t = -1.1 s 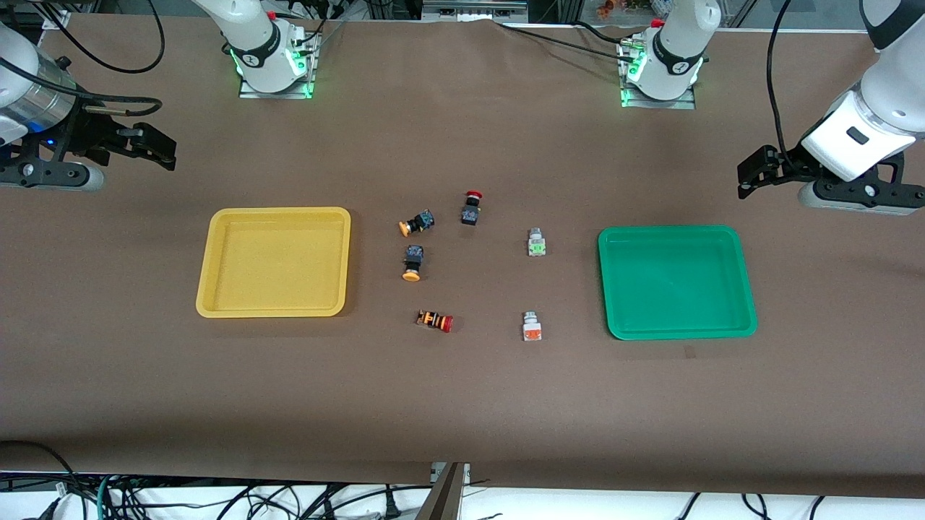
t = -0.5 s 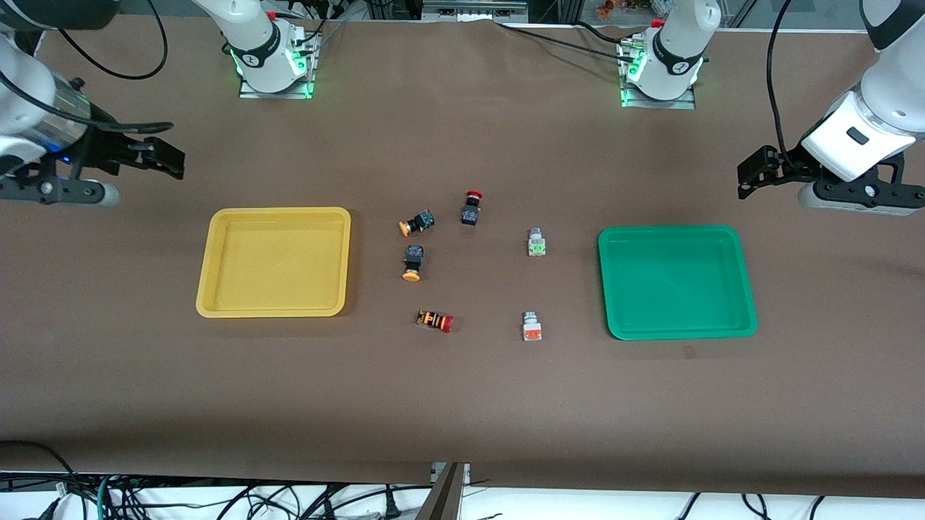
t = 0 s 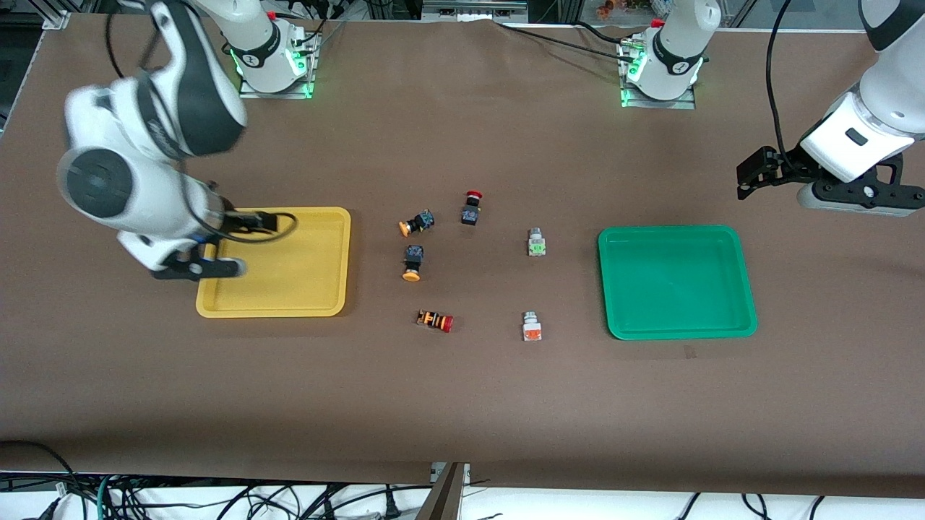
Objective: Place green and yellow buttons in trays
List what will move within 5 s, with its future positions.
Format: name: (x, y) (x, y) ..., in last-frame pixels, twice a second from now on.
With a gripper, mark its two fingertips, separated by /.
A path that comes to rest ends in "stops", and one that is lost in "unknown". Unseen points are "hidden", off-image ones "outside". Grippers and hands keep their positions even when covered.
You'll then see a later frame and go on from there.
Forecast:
black button with yellow cap: (413, 263) (413, 263) (406, 266) (394, 270) (381, 275) (327, 273) (260, 269) hidden (257, 269) stops
white button with orange end: (532, 326) (532, 326) hidden hidden hidden hidden (554, 313) hidden hidden hidden (632, 276)
robot's left gripper: (739, 195)/(797, 201) (642, 229)/(692, 240) (574, 313)/(619, 319) (524, 325)/(566, 330) (510, 324)/(550, 327) (513, 327)/(540, 329) (541, 311)/(558, 311) (620, 268)/(639, 271) (629, 279)/(646, 284) (604, 269)/(640, 278) (534, 243)/(573, 244)
robot's right gripper: (223, 231)/(271, 230) (336, 254)/(377, 259) (385, 258)/(422, 265) (403, 259)/(430, 265) (393, 267)/(409, 269) (273, 278)/(290, 277) (250, 268)/(267, 268) (299, 247)/(337, 255) (397, 221)/(427, 239) (415, 222)/(434, 235) (396, 232)/(410, 239)

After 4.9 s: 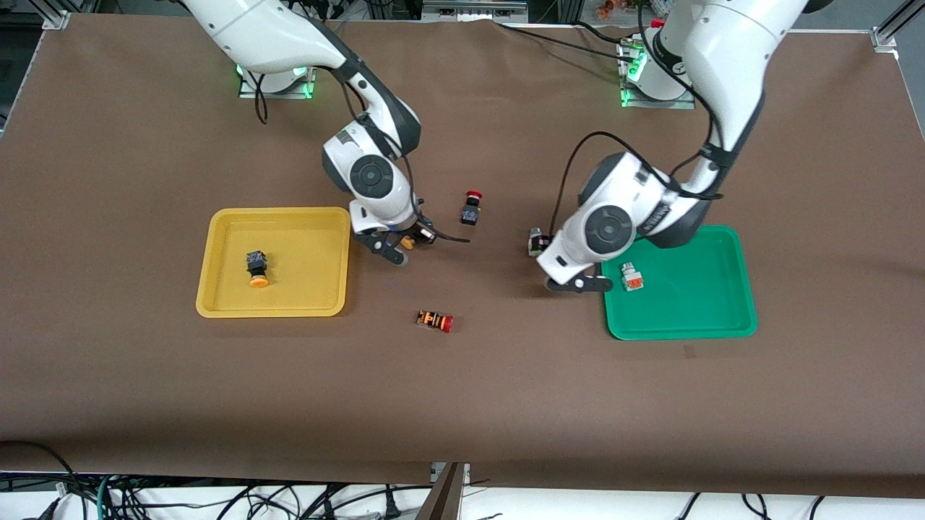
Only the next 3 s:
black button with yellow cap: (416, 235) (368, 246) (319, 257) (305, 261) stops
white button with green end: (536, 243) hidden hidden hidden (697, 280) (694, 284) (692, 287)
robot's left gripper: (544, 246)/(583, 247) (519, 243)/(553, 244) (528, 245)/(544, 245) (608, 251)/(627, 253) (682, 275)/(699, 282) (680, 277)/(719, 295) (739, 234)/(796, 250)
robot's right gripper: (410, 230)/(424, 238) (306, 252)/(323, 256) (295, 255)/(314, 258) (242, 260)/(289, 262) (193, 202)/(249, 205) (129, 170)/(189, 175) (129, 161)/(187, 165)

